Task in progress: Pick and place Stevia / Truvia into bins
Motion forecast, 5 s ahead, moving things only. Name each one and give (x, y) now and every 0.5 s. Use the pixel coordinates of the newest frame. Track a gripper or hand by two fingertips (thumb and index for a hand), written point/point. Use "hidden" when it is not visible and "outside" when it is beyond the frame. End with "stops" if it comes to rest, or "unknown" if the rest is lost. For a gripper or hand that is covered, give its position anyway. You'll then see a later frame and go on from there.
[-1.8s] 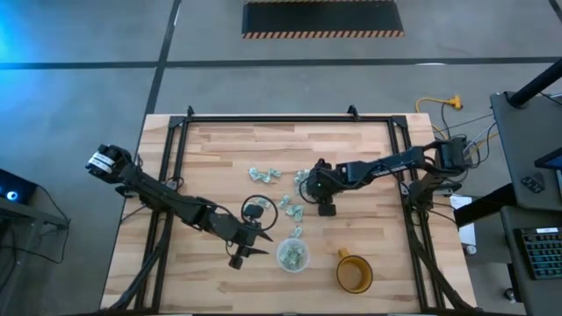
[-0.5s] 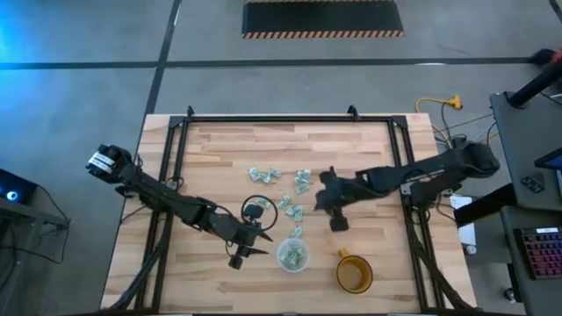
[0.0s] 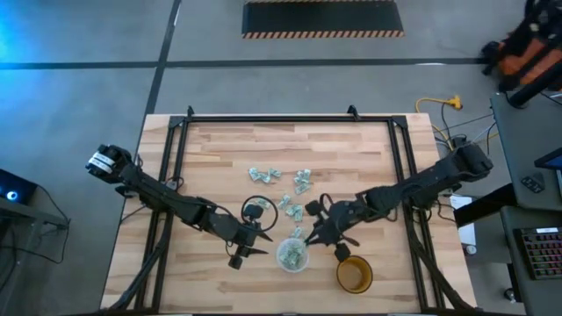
green sweetener packet: (306, 244) (298, 255) stops
green sweetener packet: (249, 206) (249, 206) (249, 206) (249, 206) hidden hidden hidden hidden hidden (283, 255) (287, 255)
orange shop vacuum: (530, 51) (485, 42) (420, 44) (354, 51) (281, 60) (201, 72) (120, 85) (44, 97) (8, 114) hidden hidden
human hand on the left: outside outside (420, 4)/(416, 6) (354, 9)/(351, 11) (269, 17)/(265, 21) (175, 29)/(172, 33) (80, 42)/(77, 47) outside outside outside outside
human hand on the right: outside outside outside (483, 27)/(485, 32) (412, 31)/(414, 37) (301, 47)/(304, 53) (185, 66)/(190, 71) outside outside outside outside
robot's left gripper: (272, 241)/(268, 251) (271, 241)/(268, 251) (271, 241)/(268, 251) (260, 237)/(258, 246) (251, 209)/(254, 216) (249, 204)/(251, 209) (248, 206)/(249, 208) (251, 211)/(251, 211) (268, 227)/(268, 227) (281, 251)/(281, 251) (290, 257)/(290, 257)
robot's right gripper: (305, 244)/(305, 244) (298, 254)/(298, 254) (300, 254)/(298, 252) (309, 253)/(304, 245) (318, 228)/(317, 223) stops

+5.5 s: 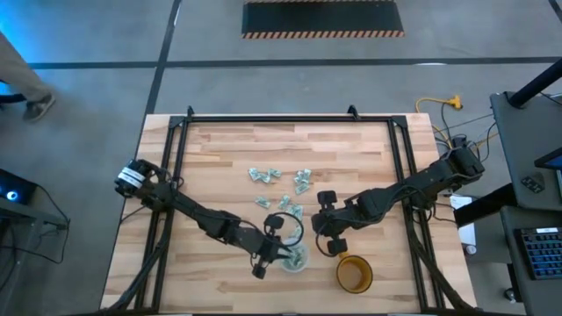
green sweetener packet: (301, 189) (301, 189) (301, 189) (301, 189) (301, 189) (301, 189) (302, 195) (304, 200) (305, 206) (300, 229) (297, 246)
robot's left gripper: (292, 252)/(291, 256) (285, 239)/(282, 251) (275, 228)/(273, 240) (259, 191)/(260, 202) (242, 176)/(246, 186) (240, 172)/(244, 182) (239, 173)/(243, 183) (238, 174)/(242, 183) (239, 174)/(244, 184) (244, 177)/(248, 187) (247, 179)/(251, 189)
robot's right gripper: (317, 227)/(317, 224) (314, 220)/(313, 217) (308, 195)/(308, 193) (304, 189)/(303, 187) (301, 188)/(300, 183) (303, 191)/(301, 184) (305, 191)/(304, 186) (307, 189)/(306, 187) (307, 207)/(306, 205) (301, 236)/(300, 234) (299, 249)/(297, 248)

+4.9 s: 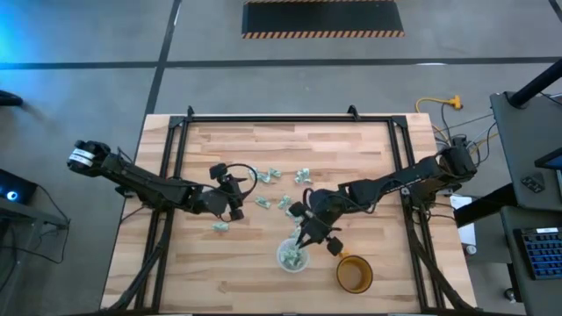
robot's left gripper: (247, 179)/(251, 189) (248, 185)/(251, 195) (247, 187)/(250, 197) (247, 186)/(250, 197) (247, 186)/(250, 197) (246, 187)/(249, 197) (245, 187)/(248, 197) (244, 190)/(247, 200) (257, 193)/(257, 203) (262, 195)/(263, 204) (262, 202)/(262, 202)
robot's right gripper: (298, 247)/(297, 245) (297, 251)/(292, 246) (300, 235)/(297, 227) (302, 242)/(299, 236) (300, 231)/(298, 226) (299, 242)/(297, 237) (305, 256)/(303, 253) (304, 220)/(304, 215) (310, 206)/(310, 201) (314, 204)/(313, 201) (315, 204)/(315, 200)

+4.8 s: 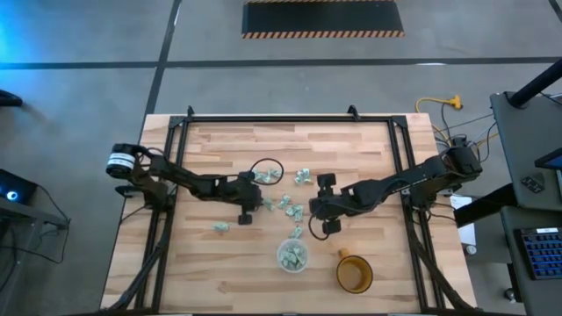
green sweetener packet: (268, 205) (268, 205) (268, 203) (269, 203) (273, 205) (267, 205) hidden (277, 226) (284, 239) (288, 254) (290, 255)
robot's left gripper: (262, 200)/(262, 203) (262, 199)/(262, 202) (266, 195)/(266, 206) (272, 196)/(271, 207) (276, 201)/(275, 210) (269, 202)/(269, 206) (271, 211)/(270, 214) (279, 225)/(278, 228) (287, 236)/(285, 239) (288, 251)/(286, 254) (290, 247)/(284, 255)

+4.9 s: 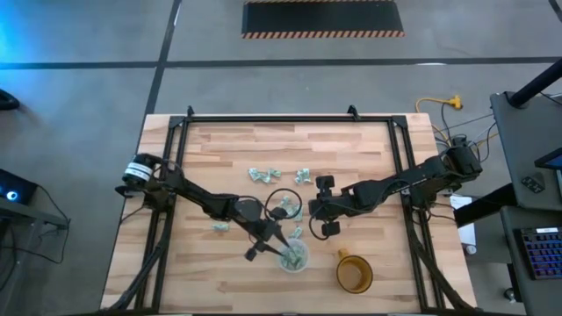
green sweetener packet: (306, 176) (306, 176) (306, 176) (306, 176) (306, 176) (306, 176) hidden hidden hidden (292, 248) (292, 251)
robot's left gripper: (289, 248)/(284, 255) (277, 222)/(274, 233) (249, 201)/(249, 212) (244, 194)/(245, 204) (244, 194)/(245, 204) (244, 194)/(245, 204) (245, 193)/(246, 204) (247, 193)/(248, 204) stops
robot's right gripper: (314, 207)/(313, 204) (310, 193)/(310, 190) (307, 179)/(308, 171) (306, 179)/(308, 171) (306, 180)/(308, 172) (307, 180)/(308, 175) (304, 187)/(304, 185) (300, 225)/(299, 223) (298, 245)/(297, 243) (293, 249)/(291, 247) (295, 252)/(292, 246)

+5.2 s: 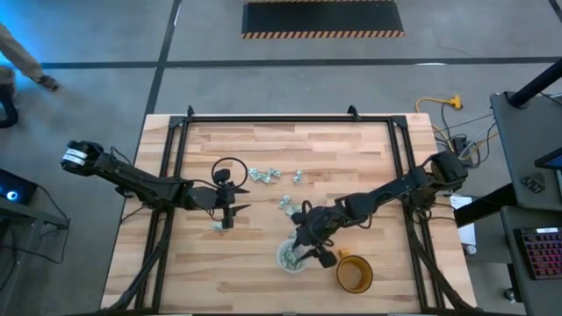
green sweetener packet: (220, 226) (220, 226) (221, 226) (222, 226) (229, 228) (244, 231) (266, 238) (281, 246) (289, 254) stops
robot's left gripper: (249, 193)/(251, 204) (241, 208)/(240, 219) (227, 221)/(227, 231) (219, 219)/(219, 229) (219, 222)/(219, 225) (243, 230)/(243, 230) (267, 234)/(266, 234) (287, 250)/(286, 251) (287, 254)/(287, 255) (294, 241)/(288, 251) (266, 197)/(265, 208)
robot's right gripper: (298, 260)/(293, 251) (305, 257)/(300, 247) (311, 237)/(309, 229) (311, 237)/(309, 229) (311, 237)/(309, 229) (310, 229)/(308, 221) (314, 204)/(314, 198) (316, 202)/(316, 197) (316, 202)/(317, 198) (317, 202)/(317, 198) (304, 195)/(305, 190)

